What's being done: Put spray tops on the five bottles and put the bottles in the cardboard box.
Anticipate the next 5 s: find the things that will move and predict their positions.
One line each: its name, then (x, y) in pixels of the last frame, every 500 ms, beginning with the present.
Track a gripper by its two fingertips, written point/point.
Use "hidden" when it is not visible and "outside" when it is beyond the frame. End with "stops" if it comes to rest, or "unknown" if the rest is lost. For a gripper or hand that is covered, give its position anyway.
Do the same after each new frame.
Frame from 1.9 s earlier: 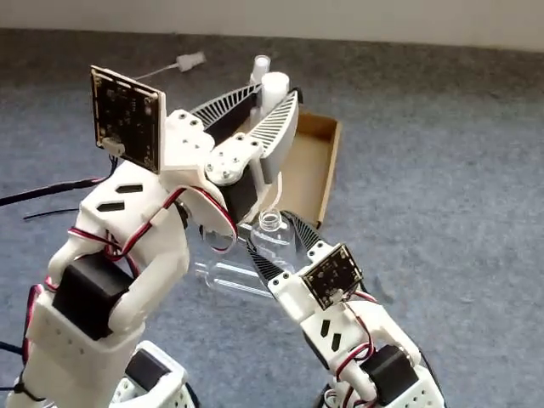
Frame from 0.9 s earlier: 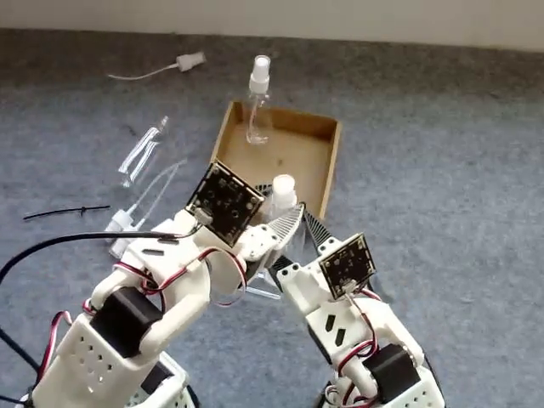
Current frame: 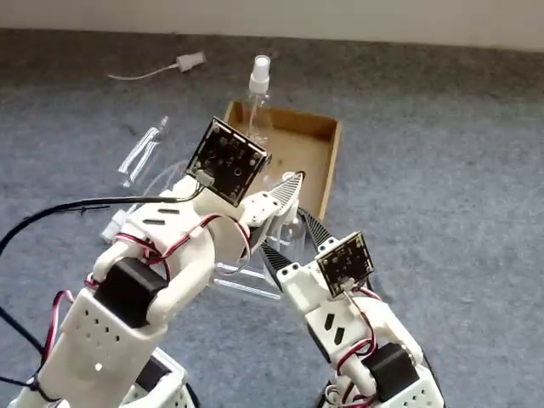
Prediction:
white spray top with tube: (287, 206) (287, 207) (286, 194) (276, 141) (228, 123) (204, 123) (210, 142) (219, 153) (232, 147) (243, 130) (244, 115)
clear plastic bottle: (285, 244) (285, 244) (284, 232) (277, 180) (236, 165) (216, 165) (219, 179) (224, 187) (233, 177) (238, 158) (238, 140)
left gripper: (270, 156)/(303, 173) (251, 160)/(286, 176) (195, 157)/(236, 168) (160, 179)/(188, 182) (169, 186)/(210, 196) (189, 200)/(239, 232) (190, 199)/(239, 230) (190, 200)/(238, 229) (190, 200)/(240, 224) (170, 193)/(221, 207) (137, 183)/(188, 187)
right gripper: (260, 242)/(299, 207) (261, 242)/(301, 206) (258, 219)/(301, 196) (251, 165)/(292, 145) (208, 152)/(248, 133) (190, 156)/(228, 137) (198, 177)/(233, 156) (205, 186)/(240, 165) (213, 178)/(249, 158) (220, 156)/(255, 140) (221, 133)/(254, 122)

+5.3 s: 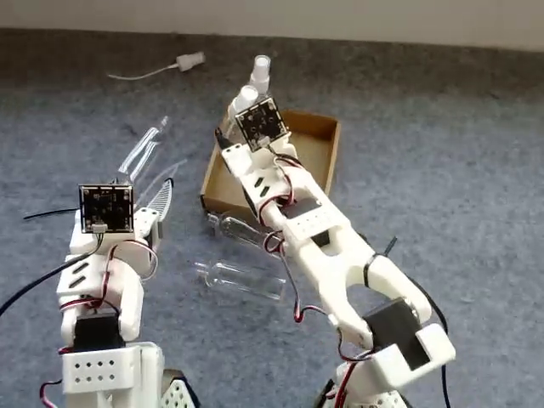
left gripper: (117, 178)/(171, 179) (116, 178)/(170, 179) (116, 178)/(170, 179) (116, 178)/(170, 179) (116, 178)/(170, 179) (116, 178)/(170, 179) (116, 178)/(171, 179) (117, 178)/(172, 179) (118, 178)/(173, 179) (119, 178)/(174, 179) (91, 169)/(145, 169)
right gripper: (217, 128)/(250, 118) (213, 127)/(246, 116) (215, 137)/(247, 123) (215, 137)/(247, 123) (216, 136)/(252, 122) (216, 136)/(257, 121) (216, 129)/(260, 114) (215, 117)/(261, 102) (210, 119)/(258, 100) (203, 131)/(252, 106) (204, 174)/(249, 145)

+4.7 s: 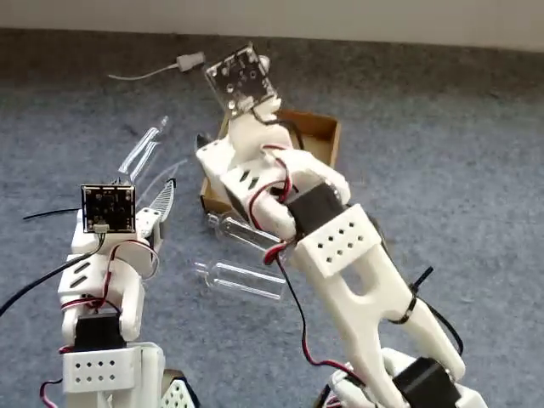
clear plastic bottle: (243, 280) (243, 280) (243, 280) (243, 280) (243, 280) (243, 280) (242, 285) (241, 289) (241, 292) (240, 295) (243, 286)
left gripper: (119, 178)/(174, 179) (72, 162)/(126, 163) (26, 146)/(77, 146) (29, 153)/(81, 153) (28, 154)/(80, 154) stops
right gripper: (200, 135)/(250, 109) (207, 200)/(249, 168) (214, 265)/(248, 228) (215, 256)/(246, 219) (212, 253)/(243, 217) (213, 254)/(243, 217) (217, 259)/(243, 218) (222, 262)/(243, 221) (226, 261)/(244, 224) (230, 261)/(245, 228) (263, 237)/(279, 206)

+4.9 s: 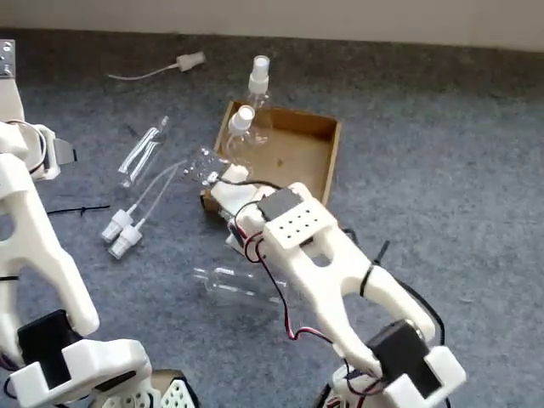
left gripper: (24, 156)/(76, 156) (36, 162)/(88, 165) (100, 216)/(154, 223) (105, 228)/(158, 236) (109, 241)/(162, 249) (111, 246)/(164, 254) (99, 222)/(151, 229) (94, 213)/(144, 217) (103, 229)/(153, 233) (107, 232)/(142, 246) (117, 233)/(150, 243)
right gripper: (241, 242)/(256, 212) (354, 217)/(374, 181) (401, 231)/(427, 204) (402, 230)/(428, 203) (402, 228)/(429, 202) (402, 227)/(430, 201) (405, 211)/(436, 187) (390, 220)/(422, 199) (374, 246)/(407, 224) (372, 251)/(405, 229) (372, 251)/(405, 229)

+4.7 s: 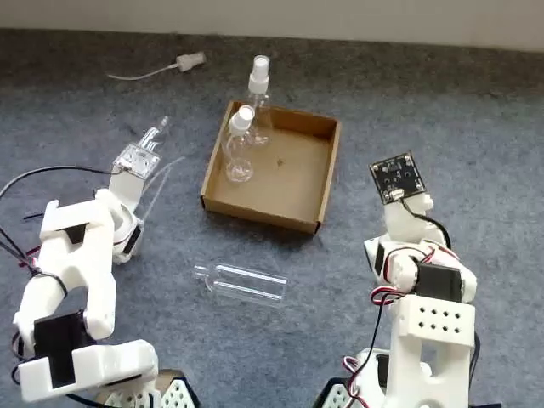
clear plastic bottle: (143, 155) (135, 147) (127, 140) stops
white spray top with tube: (141, 224) (150, 228) (158, 232) (160, 233) (160, 233) (159, 233) (156, 233) hidden (156, 235) stops
white spray top with tube: (132, 207) (132, 207) (132, 207) (132, 207) (132, 207) (132, 207) (126, 210) (105, 224) (104, 228) (104, 228) (105, 235)
left gripper: (106, 229)/(132, 249) (124, 236)/(162, 239) (143, 242)/(193, 229) (150, 235)/(185, 242) (154, 225)/(168, 261) (157, 225)/(167, 271) (154, 227)/(177, 263) (152, 231)/(192, 241) (162, 228)/(181, 245) (166, 223)/(175, 266) (172, 233)/(176, 253)

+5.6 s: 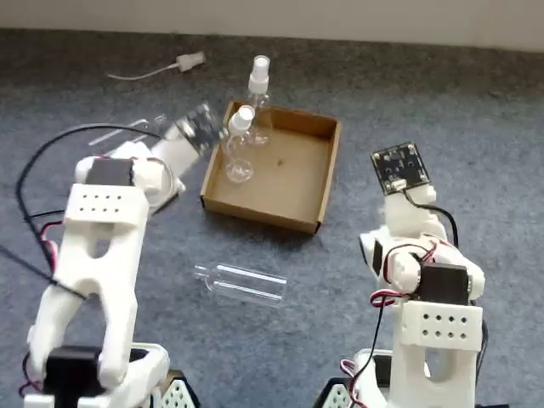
clear plastic bottle: hidden (307, 224) (275, 233) (283, 235) (288, 233) (291, 232) (296, 228) (298, 224) (298, 224) (302, 219) (318, 196)
white spray top with tube: (153, 194) (139, 134) (188, 98) (249, 109) (283, 136) (284, 169) (289, 195) (293, 192) (293, 192) (298, 185) (319, 159)
left gripper: (167, 180)/(176, 196) (129, 100)/(158, 109) (163, 61)/(202, 69) (228, 71)/(265, 80) (275, 96)/(304, 106) (277, 136)/(302, 147) (271, 178)/(302, 198) (268, 175)/(307, 203) (273, 144)/(313, 164) (239, 146)/(283, 163) (167, 165)/(210, 178)
right gripper: (365, 241)/(400, 221) (277, 224)/(313, 201) (249, 231)/(285, 203) (254, 231)/(291, 204) (257, 229)/(294, 201) (263, 233)/(298, 198) (270, 227)/(306, 192) (272, 214)/(312, 190) (272, 215)/(312, 190) (277, 207)/(318, 184) (295, 178)/(341, 164)

